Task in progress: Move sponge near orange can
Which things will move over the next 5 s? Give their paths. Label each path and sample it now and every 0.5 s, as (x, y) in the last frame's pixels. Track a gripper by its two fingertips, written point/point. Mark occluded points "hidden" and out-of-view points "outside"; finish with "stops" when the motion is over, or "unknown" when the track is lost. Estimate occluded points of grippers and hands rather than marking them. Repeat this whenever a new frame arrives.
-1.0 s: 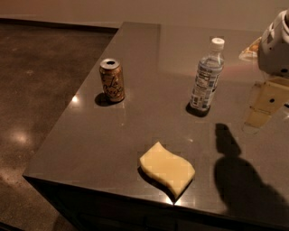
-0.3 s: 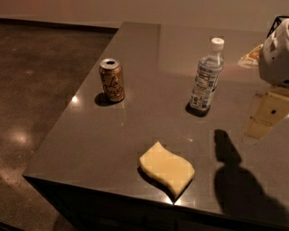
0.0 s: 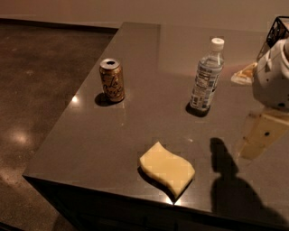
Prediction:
yellow sponge: (167, 170) (167, 170) (167, 170) (167, 169) (165, 168) (156, 159) (144, 143) (129, 123) (119, 112) (119, 109) (119, 108)
robot gripper: (243, 162)/(233, 79) (217, 188)/(214, 104) (195, 206)/(197, 122) (180, 211)/(184, 138) (171, 196)/(175, 153) (163, 181)/(167, 146) (151, 162)/(154, 132) (136, 141)/(140, 115) (125, 128)/(129, 105) (123, 123)/(127, 101) (123, 122)/(126, 101)

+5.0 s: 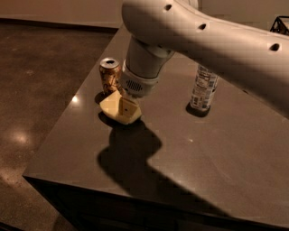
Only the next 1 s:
yellow sponge: (119, 108) (121, 108) (125, 109)
robot gripper: (123, 122)/(126, 101) (121, 125)/(126, 95) (116, 133)/(128, 84)

